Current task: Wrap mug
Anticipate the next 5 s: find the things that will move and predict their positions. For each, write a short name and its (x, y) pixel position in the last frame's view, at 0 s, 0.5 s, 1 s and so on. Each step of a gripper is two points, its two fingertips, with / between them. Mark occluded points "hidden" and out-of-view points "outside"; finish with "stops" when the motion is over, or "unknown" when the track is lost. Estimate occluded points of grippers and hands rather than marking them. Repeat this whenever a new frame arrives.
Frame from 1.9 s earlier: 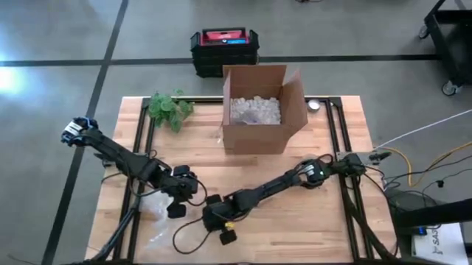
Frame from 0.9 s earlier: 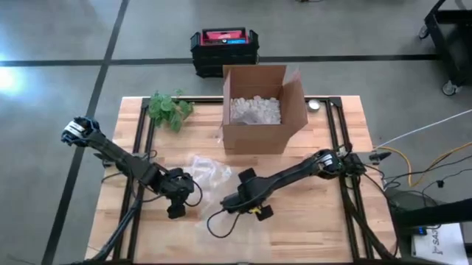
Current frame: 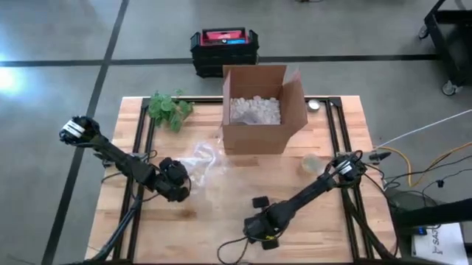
clear bubble wrap sheet: (229, 202) (238, 201) (238, 203) (235, 206) (233, 209) (235, 211) stops
left gripper: (183, 181)/(182, 179) (190, 185)/(188, 183) (187, 185)/(185, 177) (180, 190)/(178, 184) (174, 193)/(172, 190) (173, 193)/(171, 190) (172, 194)/(170, 190) (174, 199)/(170, 192) (175, 204)/(171, 195) stops
right gripper: (249, 225)/(247, 223) (263, 217)/(261, 215) (264, 229)/(263, 227) (260, 226)/(259, 223) (258, 224)/(257, 222) (263, 229)/(262, 226) (269, 231)/(267, 227) (276, 220)/(275, 214) (284, 210)/(282, 201) (291, 197)/(290, 189) (297, 184)/(297, 177)

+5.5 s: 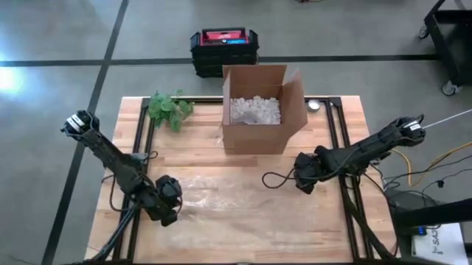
clear bubble wrap sheet: (237, 213) (237, 213) (237, 213) (237, 213) (237, 213) (237, 213) (237, 213) (237, 213) (235, 212) (225, 211) (218, 211)
left gripper: (178, 202)/(176, 196) (179, 200)/(177, 196) (179, 200)/(177, 196) (179, 200)/(177, 196) (179, 200)/(177, 196) (179, 200)/(177, 196) (180, 201)/(178, 197) (182, 203)/(182, 200) (184, 204)/(184, 201) (187, 203)/(187, 201) (196, 202)/(196, 199)
right gripper: (304, 170)/(304, 166) (275, 190)/(274, 186) (253, 200)/(252, 196) (232, 208)/(231, 204) (242, 221)/(240, 216) (263, 234)/(260, 228) (300, 231)/(298, 226) (307, 226)/(305, 221) (299, 223)/(297, 220) (274, 209)/(273, 208) (255, 203)/(255, 201)

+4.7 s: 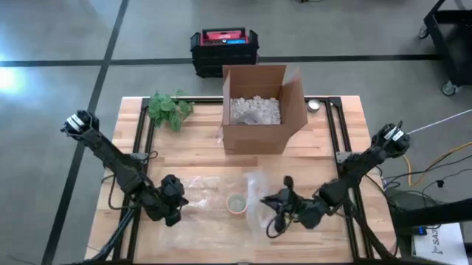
clear bubble wrap sheet: (220, 211) (216, 211) (213, 212) (210, 212) (210, 211) (213, 211) (212, 212) (211, 212) (211, 212) (213, 215) (214, 216)
left gripper: (188, 203)/(188, 201) (201, 201)/(201, 198) (214, 198)/(214, 196) (229, 200)/(229, 197) (235, 204)/(235, 201) (235, 204)/(235, 201) (235, 204)/(235, 201) (226, 205)/(226, 202) (235, 205)/(235, 202) stops
right gripper: (260, 201)/(260, 199) (251, 204)/(251, 202) (241, 207)/(241, 205) (233, 210)/(233, 207) (234, 209)/(234, 204) (244, 204)/(243, 193) (237, 207)/(237, 203) (234, 205)/(234, 202) (234, 205)/(234, 202) (239, 199)/(239, 191) (241, 200)/(241, 188)

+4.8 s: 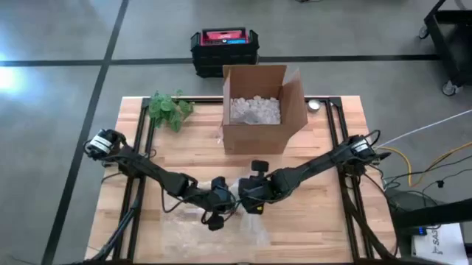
right gripper: (243, 196)/(243, 185) (238, 205)/(237, 193) (236, 206)/(236, 203) (234, 207)/(234, 204) (238, 210)/(237, 204) (242, 214)/(240, 203) (243, 217)/(240, 205) (236, 216)/(235, 209) (231, 211)/(230, 208) (233, 208)/(233, 204) (235, 207)/(234, 201)

